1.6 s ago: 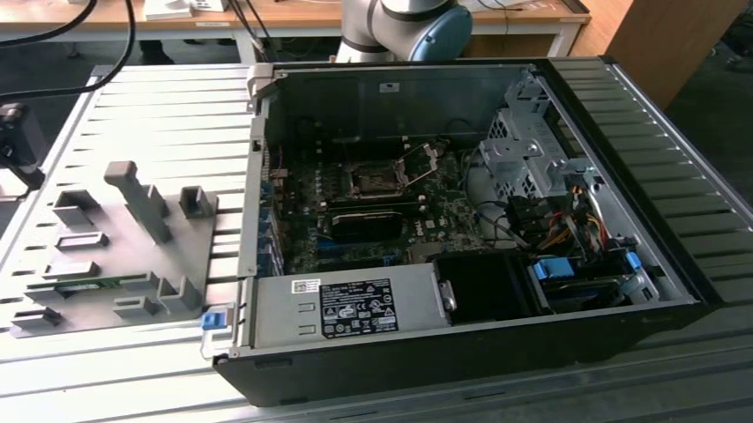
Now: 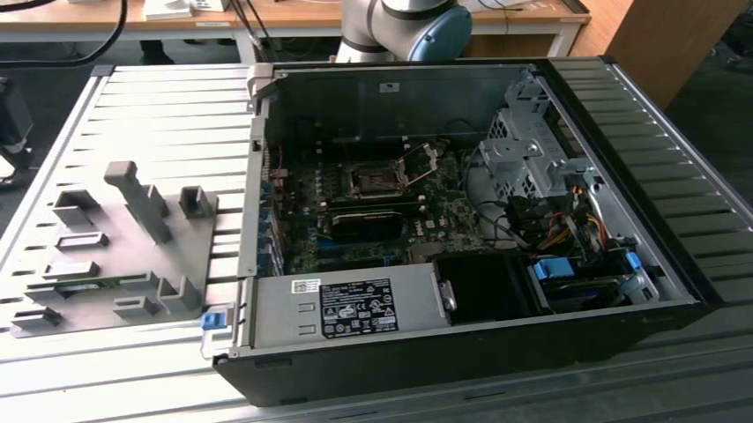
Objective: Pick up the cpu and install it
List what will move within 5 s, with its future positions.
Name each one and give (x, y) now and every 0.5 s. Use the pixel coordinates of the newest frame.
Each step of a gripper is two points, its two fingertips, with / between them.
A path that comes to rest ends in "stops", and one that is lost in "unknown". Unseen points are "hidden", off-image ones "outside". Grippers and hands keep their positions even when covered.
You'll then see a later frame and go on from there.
gripper: (34, 184)/outside (29, 177)/outside (23, 170)/outside (16, 161)/outside (9, 152)/outside outside outside outside outside (4, 111)/outside (15, 111)/outside

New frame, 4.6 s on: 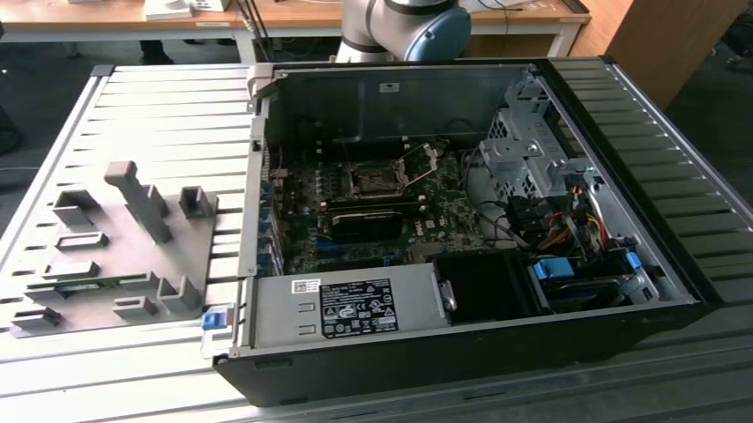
silver CPU chip: hidden hidden (0, 90) (0, 90) (4, 91) (11, 92) (18, 93) (26, 94) (34, 94) (41, 94) (48, 94)
gripper: (7, 111)/outside (17, 111)/outside (26, 110)/outside (34, 110)/outside (43, 110)/outside (48, 112)/(0, 114) (54, 114)/(6, 116) (62, 114)/(14, 116) (70, 114)/(23, 116) (78, 114)/(31, 116) (85, 114)/(38, 116)

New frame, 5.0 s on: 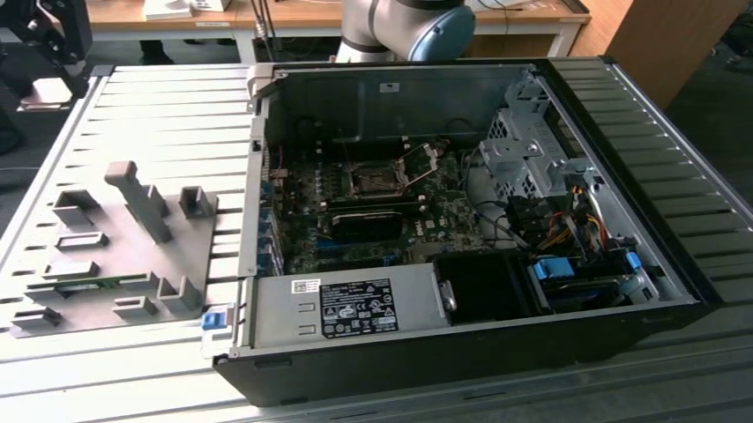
silver CPU chip: (48, 94) (55, 94) (62, 94) (68, 94) (74, 94) (80, 94) (86, 94) (92, 94) (98, 93) (104, 93) (109, 93)
gripper: (85, 114)/(38, 116) (91, 113)/(45, 115) (97, 113)/(51, 115) (103, 113)/(57, 115) (108, 113)/(62, 115) (114, 113)/(68, 115) (119, 113)/(73, 115) (124, 113)/(79, 114) (130, 112)/(84, 114) (135, 112)/(90, 114) (141, 112)/(96, 114)

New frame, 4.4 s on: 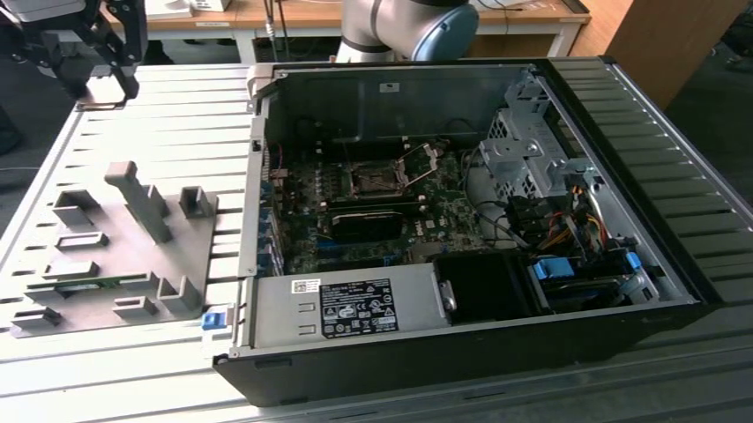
silver CPU chip: (102, 93) (108, 93) (114, 93) (120, 93) (126, 93) (132, 93) (137, 93) (143, 93) (149, 93) (155, 92) (161, 92)
gripper: (134, 112)/(89, 114) (140, 112)/(95, 114) (145, 112)/(100, 113) (150, 111)/(106, 113) (156, 111)/(111, 113) (161, 111)/(117, 113) (166, 110)/(122, 112) (171, 110)/(128, 112) (178, 109)/(135, 111) (183, 109)/(139, 111) (189, 108)/(145, 110)

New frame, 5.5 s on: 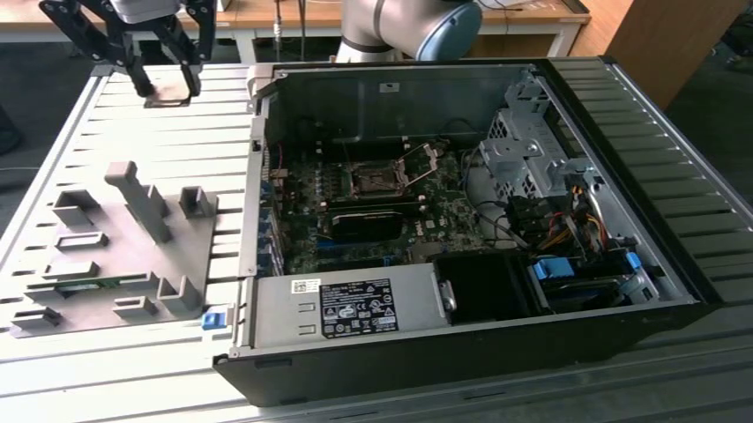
silver CPU chip: (168, 92) (178, 90) (196, 90) (216, 91) (237, 92) (247, 92) (257, 92) (267, 93) (278, 94) (290, 94) (302, 94)
gripper: (194, 107)/(151, 109) (205, 106)/(163, 108) (223, 106)/(181, 107) (242, 105)/(201, 107) (261, 105)/(220, 106) (271, 105)/(231, 106) (280, 105)/(239, 107) (288, 107)/(248, 108) (299, 106)/(260, 108) (312, 106)/(272, 107) (324, 105)/(285, 107)

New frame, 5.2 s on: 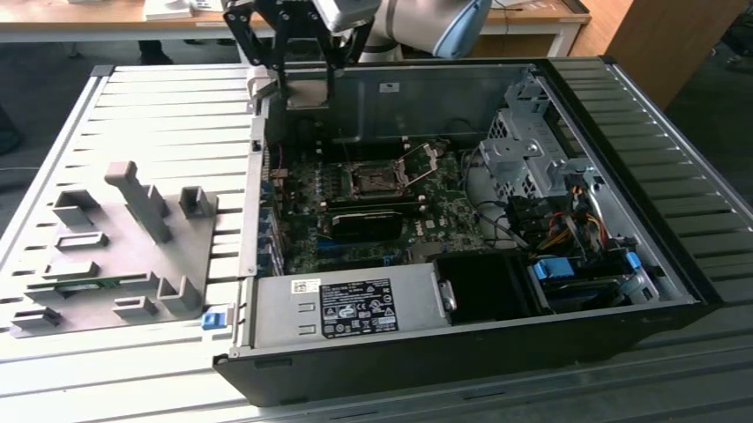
silver CPU chip: (307, 94) (320, 94) (331, 93) (341, 93) (349, 93) (357, 92) (364, 92) (373, 91) (381, 91) (389, 90) (390, 90)
gripper: (328, 105)/(289, 106) (340, 104)/(301, 106) (352, 104)/(313, 105) (360, 103)/(322, 105) (368, 102)/(330, 104) (373, 101)/(335, 102) (383, 100)/(346, 101) (395, 99)/(358, 100) (402, 98)/(365, 100) stops

